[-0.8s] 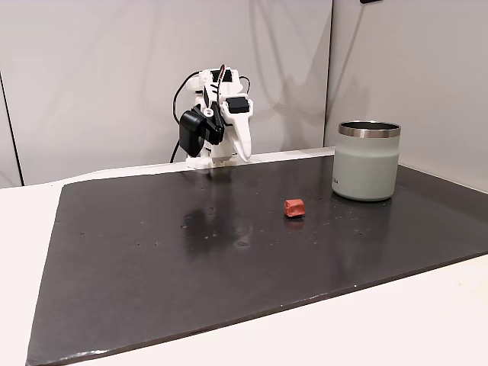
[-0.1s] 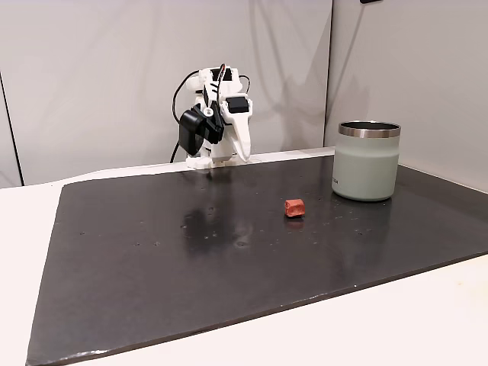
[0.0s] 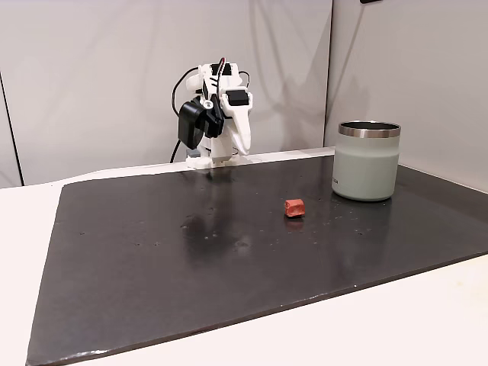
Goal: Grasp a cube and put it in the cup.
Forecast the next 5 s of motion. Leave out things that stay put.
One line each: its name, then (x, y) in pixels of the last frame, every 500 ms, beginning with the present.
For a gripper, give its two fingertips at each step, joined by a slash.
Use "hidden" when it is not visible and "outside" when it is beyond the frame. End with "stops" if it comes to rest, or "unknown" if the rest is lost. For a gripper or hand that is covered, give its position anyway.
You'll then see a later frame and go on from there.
small red cube: (294, 208) (294, 208) (294, 208) (294, 208) (294, 208) (294, 208) (294, 208) (294, 208) (294, 207) (293, 206) (292, 185)
gripper: (245, 155)/(245, 155) (266, 119)/(266, 119) (294, 124)/(294, 124) (304, 139)/(304, 139) (297, 153)/(303, 154) (284, 175)/(288, 180) (286, 192)/(291, 202) (287, 201)/(293, 213) (290, 212)/(296, 226) (289, 211)/(291, 216) (289, 196)/(291, 199)

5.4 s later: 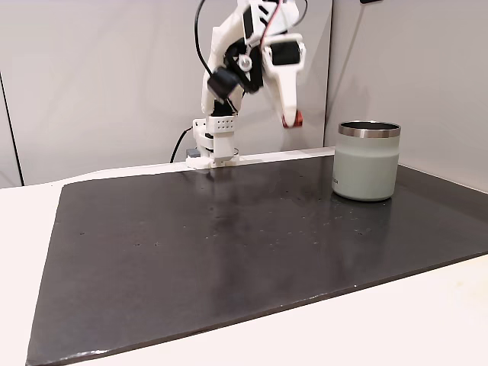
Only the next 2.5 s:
small red cube: (292, 119) (285, 76) (339, 81) hidden hidden hidden
gripper: (287, 128)/(288, 127) (283, 89)/(284, 85) (337, 89)/(342, 85) (361, 102)/(367, 99) (365, 103)/(386, 93) (364, 99)/(387, 88)

